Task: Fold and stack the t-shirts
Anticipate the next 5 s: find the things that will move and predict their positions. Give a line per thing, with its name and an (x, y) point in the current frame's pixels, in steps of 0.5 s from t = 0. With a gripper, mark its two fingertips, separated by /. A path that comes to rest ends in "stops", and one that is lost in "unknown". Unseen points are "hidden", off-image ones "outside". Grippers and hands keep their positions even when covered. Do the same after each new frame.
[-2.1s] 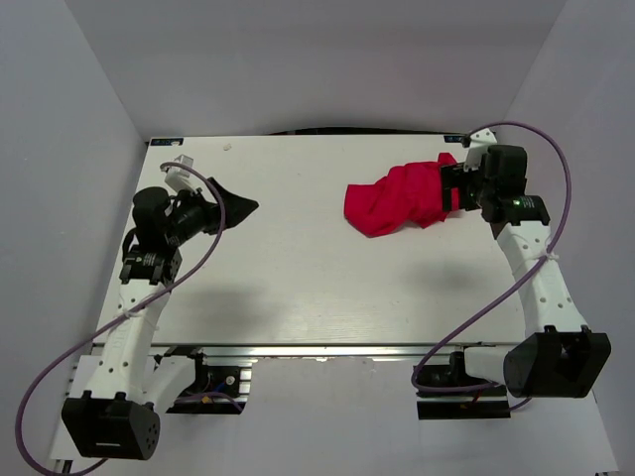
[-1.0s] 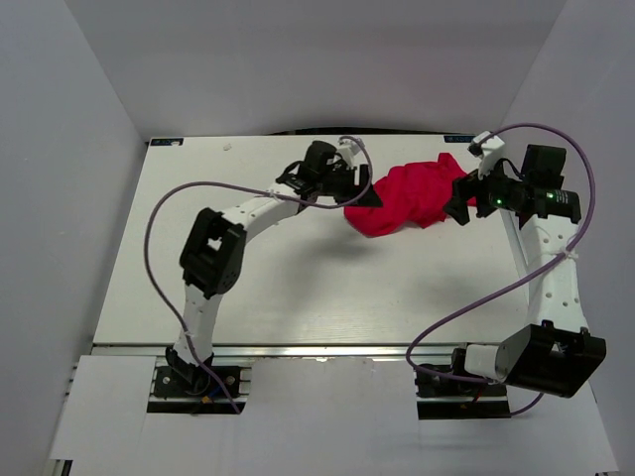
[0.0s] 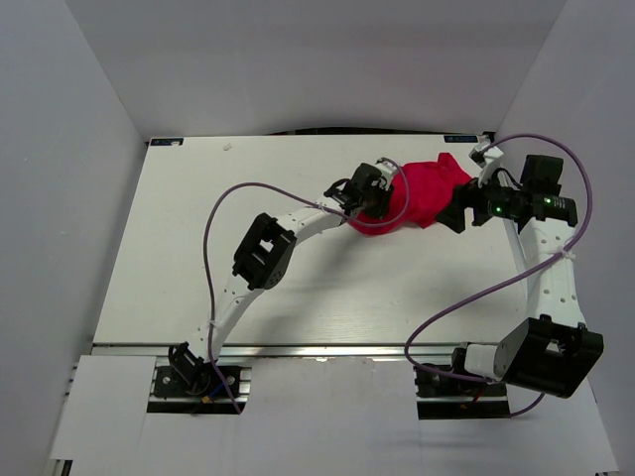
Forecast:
red t-shirt: (407, 195) (408, 193) (370, 200) (278, 226) (258, 244) (258, 245) (260, 244) (282, 238) (331, 230) (345, 205) (359, 193)
robot's left gripper: (379, 205)/(387, 210) (381, 198)/(381, 198) (327, 144)/(327, 144) (226, 189)/(237, 185) (207, 204)/(235, 189) (219, 219)/(242, 203) (222, 219)/(245, 203) (228, 234)/(251, 219) (248, 233)/(268, 224) (250, 223)/(269, 218) (253, 201)/(272, 200)
robot's right gripper: (435, 216)/(457, 202) (437, 216)/(458, 202) (436, 216)/(457, 202) (418, 226)/(436, 213) (350, 240)/(366, 234) (326, 226)/(340, 230) (326, 225)/(326, 225) (337, 169)/(337, 169) (368, 164)/(368, 164) (366, 112)/(366, 112) (384, 62)/(384, 62)

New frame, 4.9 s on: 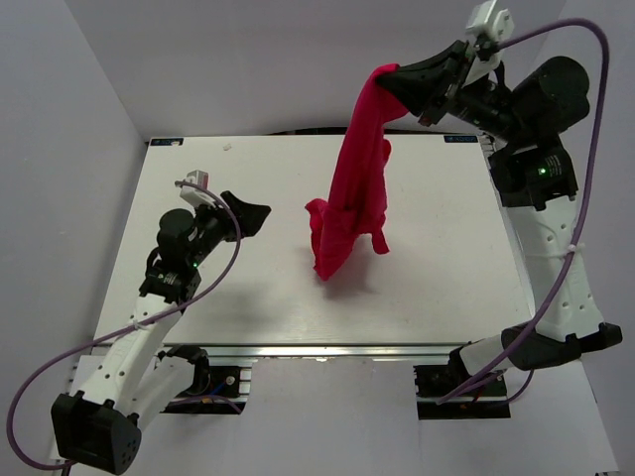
red t-shirt: (355, 180) (369, 223) (361, 242) (335, 170) (346, 247) (349, 247) (349, 247) (350, 247) (345, 236) (325, 195) (315, 174)
robot's left gripper: (249, 210)/(269, 207) (263, 191)/(282, 192) (264, 200)/(283, 201) (260, 203)/(279, 203) (267, 212)/(285, 210) (278, 222)/(298, 218) (277, 220)/(295, 217) (282, 221)/(294, 220) (287, 219)/(287, 219) (219, 131)/(219, 131) (163, 112)/(163, 112)
robot's right gripper: (376, 72)/(376, 72) (393, 117)/(393, 117) (345, 146)/(345, 146) (403, 66)/(403, 66) (415, 205)/(415, 205) (427, 205)/(427, 205) (425, 206)/(425, 206) (428, 203)/(428, 203) (431, 198)/(431, 198) (458, 156)/(458, 156) (496, 138)/(496, 138)

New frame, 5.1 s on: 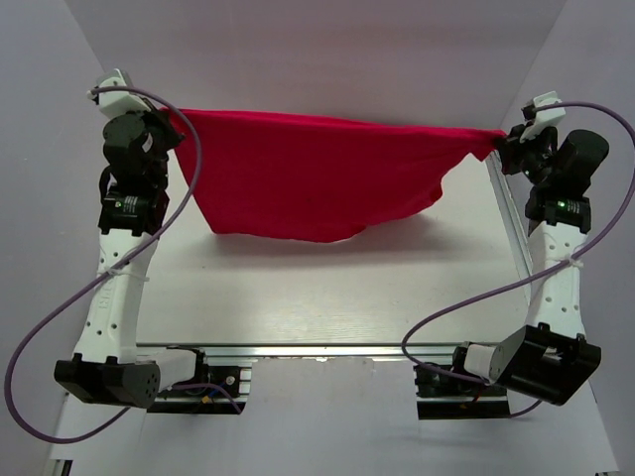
red t-shirt: (314, 172) (321, 176) (336, 173) (317, 165) (326, 206) (330, 222) (332, 228) (334, 222) (335, 215) (336, 222) (336, 224)
robot's left gripper: (160, 110)/(160, 110) (176, 107)/(176, 107) (181, 104)/(181, 104) (99, 92)/(99, 92) (149, 112)/(149, 112) (210, 165)/(210, 165) (222, 170)/(222, 170) (214, 160)/(214, 160) (215, 162)/(215, 162) (217, 171)/(217, 171) (218, 171)/(218, 171)
robot's right gripper: (498, 138)/(498, 138) (503, 137)/(503, 137) (514, 97)/(514, 97) (543, 47)/(543, 47) (520, 76)/(520, 76) (437, 138)/(437, 138) (431, 147)/(431, 147) (427, 137)/(427, 137) (426, 134)/(426, 134) (421, 142)/(421, 142) (426, 149)/(426, 149)

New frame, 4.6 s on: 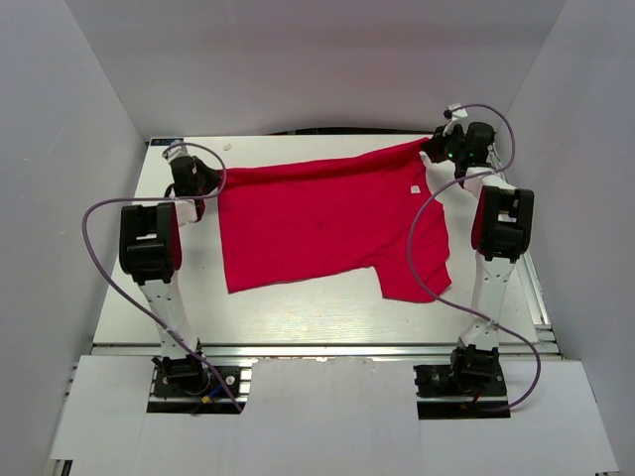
robot's left gripper: (217, 172)/(217, 172) (218, 170)/(218, 170) (217, 175)/(217, 175) (217, 175)/(217, 175) (217, 178)/(217, 178) (218, 178)/(218, 178) (216, 182)/(216, 182) (214, 185)/(214, 185) (216, 186)/(216, 186) (217, 190)/(217, 190) (218, 196)/(218, 196)
robot's right gripper: (422, 145)/(422, 145) (425, 149)/(425, 149) (425, 149)/(425, 149) (424, 154)/(424, 154) (424, 163)/(424, 163) (423, 167)/(423, 167) (429, 164)/(429, 164) (426, 176)/(426, 176) (425, 184)/(425, 184) (424, 191)/(424, 191) (427, 193)/(427, 193)

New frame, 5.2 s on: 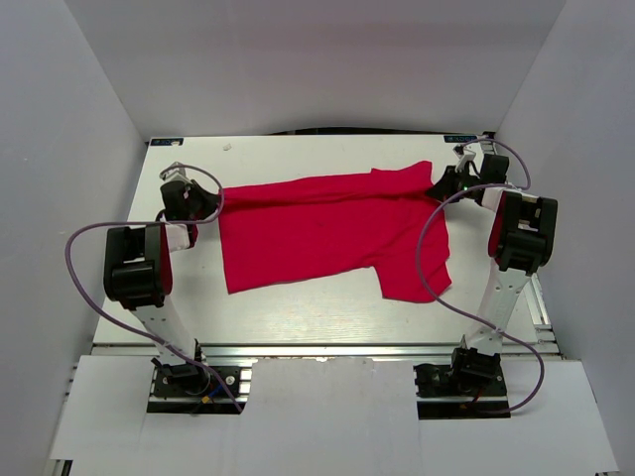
robot's left gripper: (218, 197)/(218, 197) (219, 200)/(219, 200) (208, 207)/(222, 197) (196, 191)/(215, 179) (208, 244)/(218, 229) (227, 299)/(234, 285) (228, 297)/(233, 285) (237, 284)/(237, 284) stops
robot's right gripper: (427, 193)/(427, 193) (427, 197)/(427, 197) (426, 198)/(432, 198) (435, 182)/(453, 179) (435, 249)/(438, 223) (438, 262)/(435, 241) (440, 248)/(439, 230) (442, 248)/(440, 229) (445, 256)/(443, 240) (442, 252)/(441, 243) (442, 248)/(442, 248)

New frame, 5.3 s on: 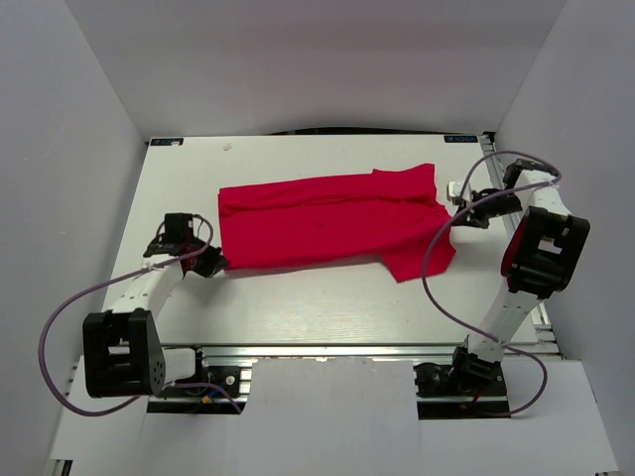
red t-shirt: (337, 222) (334, 209) (332, 202) stops
robot's left gripper: (226, 263)/(226, 263) (219, 223)/(219, 223) (214, 201)/(214, 201) (216, 196)/(216, 196) stops
robot's right gripper: (450, 224)/(450, 224) (447, 198)/(447, 198) (436, 180)/(436, 180) (432, 173)/(432, 173) (432, 164)/(432, 164) (429, 162)/(429, 162) (428, 166)/(428, 166) (428, 171)/(428, 171) (428, 174)/(428, 174) stops

